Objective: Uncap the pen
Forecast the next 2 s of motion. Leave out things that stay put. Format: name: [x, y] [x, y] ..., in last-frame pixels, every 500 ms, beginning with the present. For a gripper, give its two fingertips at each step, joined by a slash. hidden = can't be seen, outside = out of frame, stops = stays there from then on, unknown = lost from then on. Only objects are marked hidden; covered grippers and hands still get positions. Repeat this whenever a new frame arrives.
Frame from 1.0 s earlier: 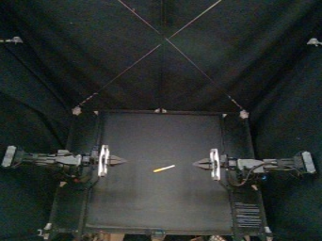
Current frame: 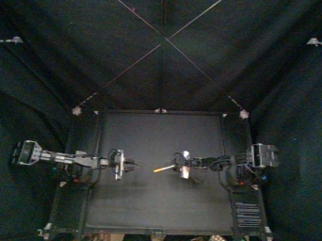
white pen with orange cap: [164, 169] [162, 167] [159, 165] [158, 164] [157, 165]
robot's left gripper: [136, 162]/[135, 170] [137, 162]/[136, 171] [143, 159]/[143, 169] [148, 161]/[148, 171] [149, 160]/[149, 170]
robot's right gripper: [173, 170]/[173, 161] [171, 171]/[171, 163] [168, 167]/[169, 163] [166, 166]/[166, 163] [166, 168]/[166, 164]

